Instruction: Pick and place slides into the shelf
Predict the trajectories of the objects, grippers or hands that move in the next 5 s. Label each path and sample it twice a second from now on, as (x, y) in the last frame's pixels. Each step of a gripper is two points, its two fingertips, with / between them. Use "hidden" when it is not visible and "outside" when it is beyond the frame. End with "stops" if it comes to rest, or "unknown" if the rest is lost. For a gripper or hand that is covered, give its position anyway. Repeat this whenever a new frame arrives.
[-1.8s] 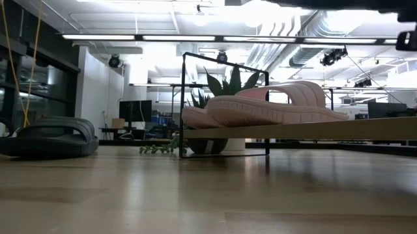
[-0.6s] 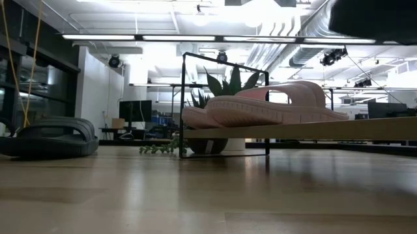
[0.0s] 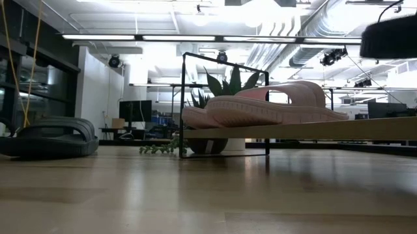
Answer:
black slide sandal: (393, 39) (405, 70) (415, 86) (412, 81) (410, 77) (408, 73) hidden hidden hidden hidden hidden

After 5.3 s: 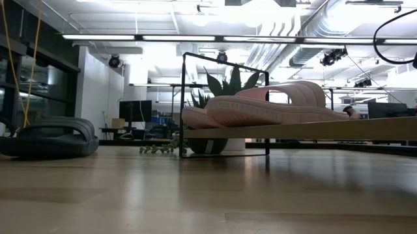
robot's right gripper: outside outside outside outside outside outside outside outside outside outside/(413, 76) (394, 24)/(389, 53)

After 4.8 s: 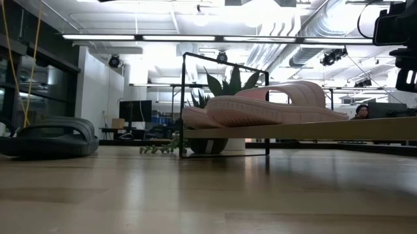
black slide sandal: (49, 139) (49, 139) (49, 139) (49, 139) (49, 139) (53, 139) (58, 139) (67, 138) (67, 135) (86, 97) (111, 50)
robot's left gripper: outside (143, 3)/outside (114, 60)/(116, 55) (88, 82)/(93, 71) (75, 107)/(80, 91) (69, 112)/(75, 93) (72, 115)/(78, 98) (75, 107)/(75, 105) (74, 102)/(75, 102) (94, 68)/(94, 67) (118, 24)/(118, 23)
robot's right gripper: (400, 22)/(394, 52) (383, 27)/(379, 54) (375, 17)/(372, 44) (367, 14)/(365, 40) (363, 16)/(362, 41) (360, 18)/(360, 43) (360, 18)/(359, 43) (360, 20)/(359, 44) (361, 19)/(359, 44) (363, 19)/(361, 44) (362, 14)/(360, 40)

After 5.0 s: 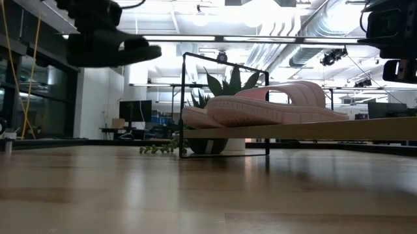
black slide sandal: (111, 50) (136, 18) (148, 8) (163, 3) hidden hidden (195, 1) hidden (339, 11) (347, 25) (360, 49)
robot's left gripper: (118, 24)/(118, 23) outside outside outside outside outside outside outside outside outside outside
robot's right gripper: (362, 14)/(360, 40) (361, 1)/(356, 27) outside/(347, 9) outside outside outside outside outside outside (414, 12)/(414, 15) outside

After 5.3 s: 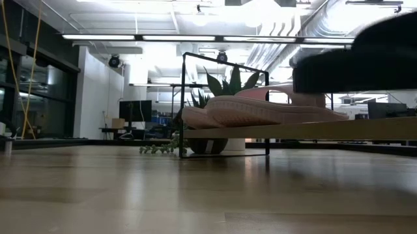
black slide sandal: (368, 63) (365, 76) (362, 88) (361, 92) (360, 93) (361, 93) (362, 92) (362, 92) (362, 92) (360, 91) (367, 89)
robot's right gripper: outside outside outside outside (404, 94)/(407, 115) (379, 96)/(384, 115) (372, 103)/(379, 120) (367, 103)/(373, 120) (385, 111)/(390, 126) (404, 116)/(406, 122) outside

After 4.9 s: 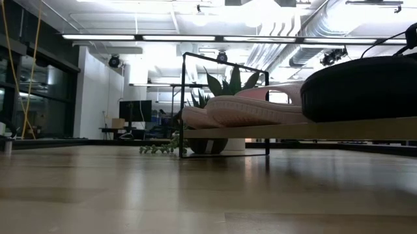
black slide sandal: (367, 89) (369, 87) (374, 87) (378, 86) (369, 87) (361, 89) stops
robot's right gripper: outside (407, 106)/(412, 122) (374, 105)/(380, 122) (369, 108)/(375, 123) (380, 123)/(388, 138) (391, 124)/(398, 139) (363, 65)/(366, 81) outside outside outside outside

